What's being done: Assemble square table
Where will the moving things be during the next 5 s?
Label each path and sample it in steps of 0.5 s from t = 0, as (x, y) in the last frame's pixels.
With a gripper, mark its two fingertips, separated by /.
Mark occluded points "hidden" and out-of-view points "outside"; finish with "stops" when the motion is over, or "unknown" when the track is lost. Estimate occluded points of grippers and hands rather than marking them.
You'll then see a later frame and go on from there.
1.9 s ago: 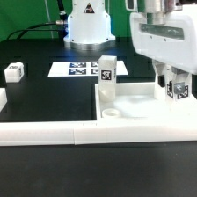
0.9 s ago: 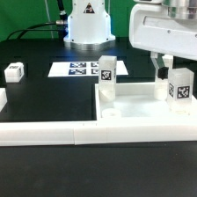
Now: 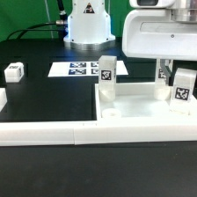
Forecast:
gripper: (174, 85)/(195, 87) (175, 85)/(191, 89) (185, 86)/(192, 91) (181, 84)/outside (174, 84)/outside (161, 89)/outside (169, 89)/(195, 89) (174, 88)/(189, 91) (180, 88)/(185, 93) (179, 87)/(194, 93) (167, 89)/outside

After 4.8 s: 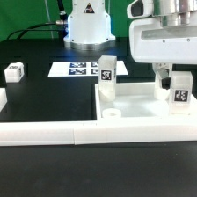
gripper: (170, 88)/outside (160, 91)/outside (167, 91)/(195, 92) (173, 89)/(185, 93) (183, 89)/(184, 94) (174, 88)/(195, 96) (164, 91)/outside (161, 92)/outside (172, 91)/(190, 93) (178, 90)/(186, 95) (182, 90)/(182, 96)

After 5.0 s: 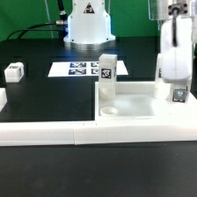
gripper: (182, 90)/(182, 96) (179, 89)/(177, 97) (180, 79)/(178, 90) (177, 66)/(176, 74) (176, 66)/(176, 75) (131, 48)/(142, 50) (110, 44)/(136, 41) (53, 50)/(84, 49) (13, 61)/(45, 62) (7, 65)/(38, 66) outside/(23, 70)

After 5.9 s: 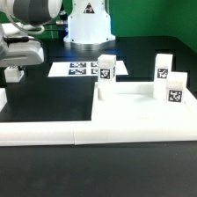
white table leg: (14, 72) (14, 72) (14, 72) (13, 72) (11, 47) (14, 37) (30, 35) (51, 40) (73, 46) (76, 54) (116, 65)
gripper: outside/(18, 68) outside/(23, 71) (2, 73)/(22, 71) (7, 72)/(18, 71) (4, 50)/(17, 49) (8, 40)/(21, 39) (26, 35)/(41, 35) (36, 40)/(51, 41) (64, 41)/(82, 43) (72, 50)/(90, 52) (107, 59)/(125, 59)

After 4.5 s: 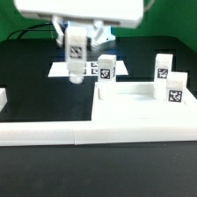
white table leg: (76, 54) (116, 65) (110, 70) (105, 76) (112, 83) (110, 84) (107, 87) (108, 90) stops
gripper: (72, 50)/(90, 52) (107, 59)/(125, 59) (81, 55)/(99, 56) (82, 68)/(100, 67) (102, 78)/(120, 78) (100, 79)/(118, 79) (96, 83)/(114, 83) (96, 86)/(118, 86) (87, 86)/(126, 86) (88, 85)/(128, 84) (88, 79)/(129, 75)

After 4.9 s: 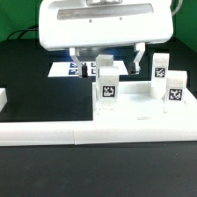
white table leg: (176, 92) (176, 92) (180, 92) (180, 93) stops
white square tabletop: (142, 102) (142, 102) (145, 102) (146, 103) stops
gripper: (87, 77)/(128, 74) (91, 89)/(131, 84) (98, 90)/(122, 87) (98, 90)/(114, 91) (99, 88)/(105, 92) (102, 87)/(103, 92) (104, 85)/(126, 90) (88, 88)/(126, 87) (95, 89)/(126, 87) (98, 89)/(111, 90) (99, 87)/(100, 92)

